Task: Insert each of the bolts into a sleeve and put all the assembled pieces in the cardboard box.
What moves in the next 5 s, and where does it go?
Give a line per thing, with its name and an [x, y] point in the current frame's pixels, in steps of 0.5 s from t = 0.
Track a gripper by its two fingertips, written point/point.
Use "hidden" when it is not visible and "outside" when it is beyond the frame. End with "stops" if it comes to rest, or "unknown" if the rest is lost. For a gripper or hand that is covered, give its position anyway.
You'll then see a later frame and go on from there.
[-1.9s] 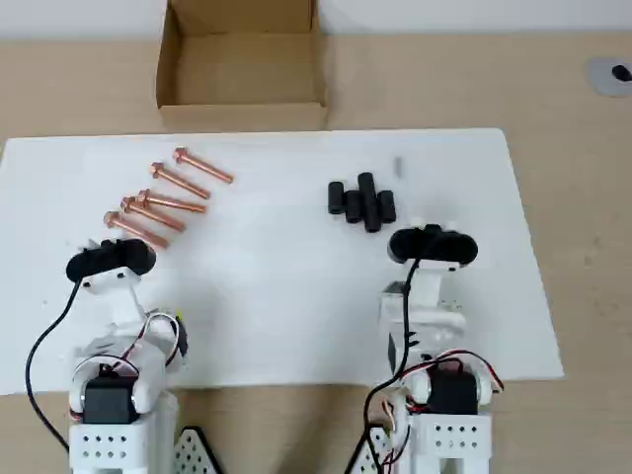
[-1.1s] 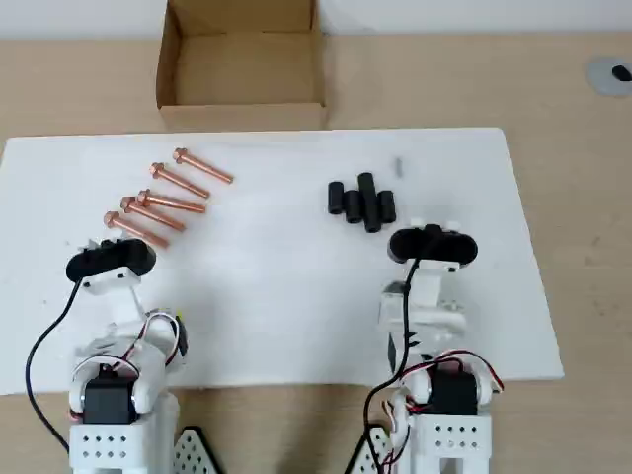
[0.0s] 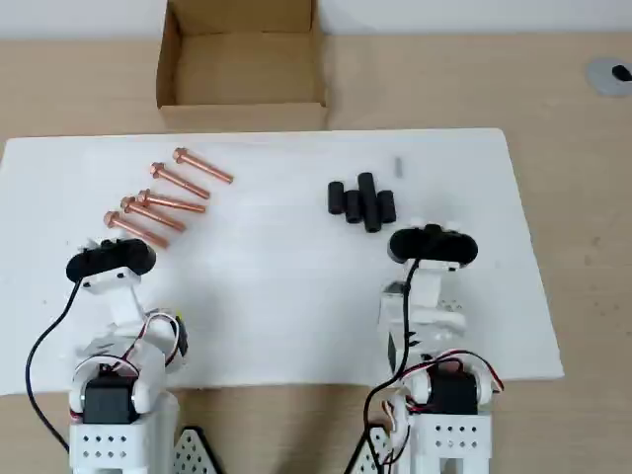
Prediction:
left gripper: [156, 324]/[168, 320] [156, 324]/[168, 320] [156, 324]/[168, 320] [130, 286]/[140, 282] [97, 245]/[107, 242] [106, 236]/[116, 232] [123, 237]/[132, 233] [144, 231]/[154, 227] [154, 245]/[164, 241] stops
right gripper: [407, 314]/[418, 314] [407, 314]/[418, 314] [407, 314]/[418, 314] [403, 316]/[414, 316] [419, 286]/[431, 286] [430, 216]/[444, 215] [371, 204]/[387, 198] [367, 200]/[390, 197] [366, 202]/[393, 199] [359, 219]/[393, 214] [356, 221]/[392, 213]

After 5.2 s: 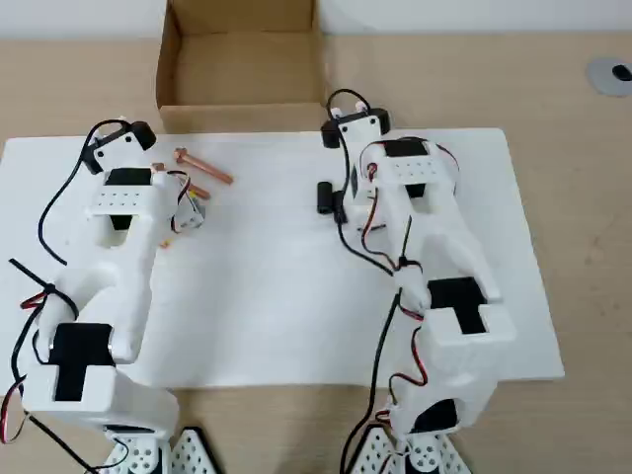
copper bolt: [135, 229] [135, 229] hidden hidden hidden [135, 229] [136, 230] [136, 235] [134, 242] stops
copper bolt: hidden hidden hidden [152, 214] [152, 214] [152, 214] [150, 218] [146, 226] stops
black sleeve: [371, 216] [371, 216] [372, 220] [371, 198] hidden hidden hidden hidden hidden hidden hidden
left gripper: [155, 246]/[165, 242] [151, 239]/[163, 232] [148, 227]/[179, 201] [132, 234]/[160, 209] [115, 234]/[138, 206] [102, 234]/[120, 206] [111, 244]/[125, 228] [117, 251]/[128, 243] [102, 253]/[113, 243] [94, 261]/[104, 253] [94, 268]/[105, 261]
right gripper: [354, 222]/[391, 212] [357, 222]/[388, 213] [362, 222]/[381, 217] [362, 199]/[381, 193] [360, 181]/[379, 174] [358, 165]/[377, 158] [357, 158]/[375, 151] [357, 156]/[375, 149] stops

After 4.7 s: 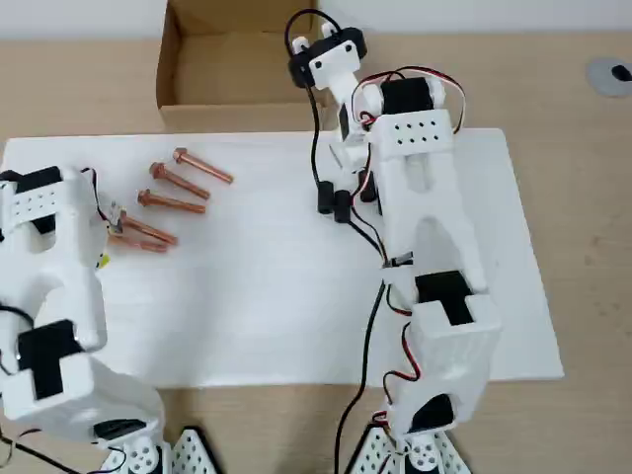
copper bolt: [134, 242] [134, 244] [132, 260] [159, 213] [167, 159] [132, 178] [126, 194] [168, 179] [199, 226] [207, 226] [215, 226]
black sleeve: hidden hidden hidden hidden [372, 129] [336, 193] [257, 247] [240, 263] stops
left gripper: [93, 267]/[104, 260] [95, 269]/[106, 262] [99, 266]/[108, 257] [136, 204]/[147, 198] [148, 144]/[162, 139] [105, 169]/[123, 164] [99, 194]/[117, 188] [140, 184]/[158, 178] [168, 224]/[188, 221] [179, 222]/[199, 220] [191, 220]/[210, 219]
right gripper: [357, 152]/[375, 145] [357, 152]/[375, 145] [357, 152]/[375, 145] [357, 132]/[376, 125] [362, 136]/[383, 127] [326, 201]/[346, 188] [249, 256]/[266, 238] [232, 271]/[249, 253] stops

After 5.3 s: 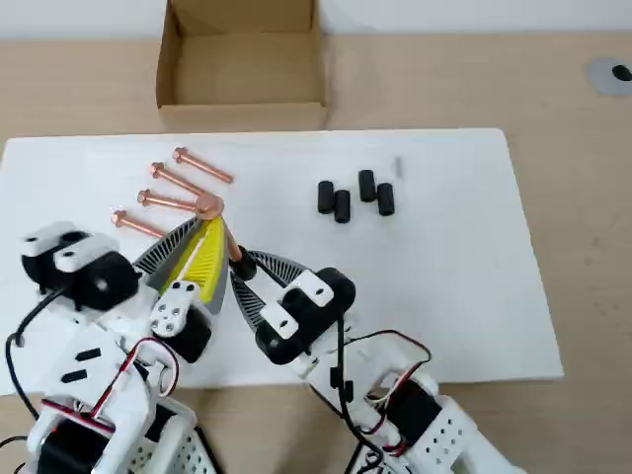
copper bolt: [220, 226] [238, 239] [257, 252] [279, 256] [301, 252] [318, 249] stops
black sleeve: [242, 264] [237, 279] [233, 295] [212, 325] [200, 323] [191, 321] [191, 321] [191, 321] hidden hidden hidden
left gripper: [197, 218]/[216, 218] [198, 229]/[213, 229] [198, 239]/[210, 240] [182, 239]/[192, 240] [181, 237]/[192, 234] [170, 228]/[182, 223] [111, 212]/[122, 207] [26, 258]/[36, 253] outside outside outside
right gripper: [233, 272]/[251, 254] [238, 265]/[252, 252] [243, 259]/[253, 250] [253, 261]/[259, 255] [282, 284]/[290, 278] [299, 305]/[308, 299] [266, 318]/[278, 309] [236, 342]/[247, 325] [228, 342]/[229, 318] [219, 340]/[214, 312] [208, 337]/[203, 309]

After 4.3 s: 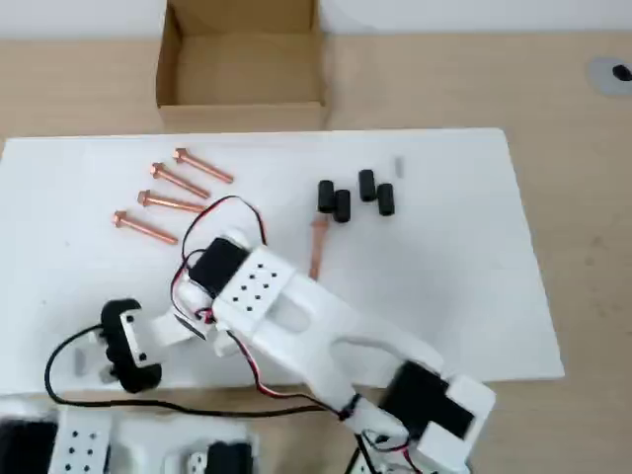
left gripper: outside outside outside outside outside outside outside outside outside [154, 235]/[197, 209] [243, 216]/[281, 207]
right gripper: [223, 342]/[218, 314] [213, 338]/[207, 310] [202, 335]/[196, 306] [193, 332]/[187, 303] [191, 330]/[183, 303] [183, 329]/[177, 307] [189, 315]/[186, 297] [257, 252]/[264, 239] [325, 188]/[342, 181] [433, 171]/[454, 171] [504, 173]/[525, 176]

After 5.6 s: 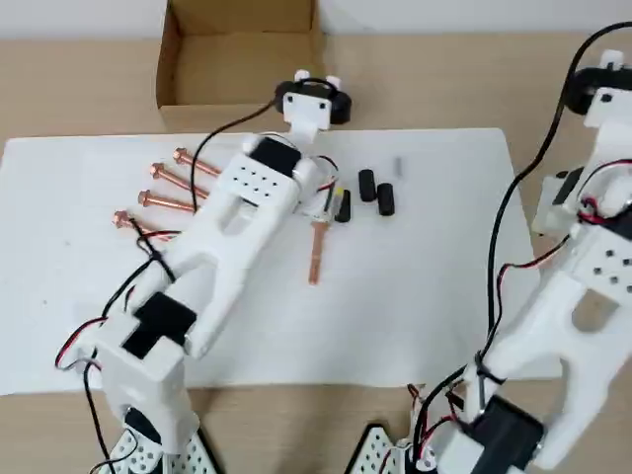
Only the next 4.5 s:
copper bolt: [318, 249] [318, 249] [318, 249] [318, 249] [315, 249] [309, 248] [309, 248] [305, 250] [303, 254] [301, 258]
left gripper: [297, 199]/[340, 192] [305, 227]/[346, 225] [305, 226]/[345, 225] [310, 216]/[351, 213] [306, 222]/[346, 215] [296, 235]/[336, 217] [287, 244]/[328, 221] [286, 244]/[323, 224] [290, 243]/[316, 231] [295, 242]/[310, 238]
right gripper: [555, 182]/[576, 189] [551, 187]/[572, 194] [551, 187]/[572, 194] [551, 187]/[572, 194] [551, 187]/[572, 194] [551, 188]/[573, 194] [549, 191]/[571, 197] stops

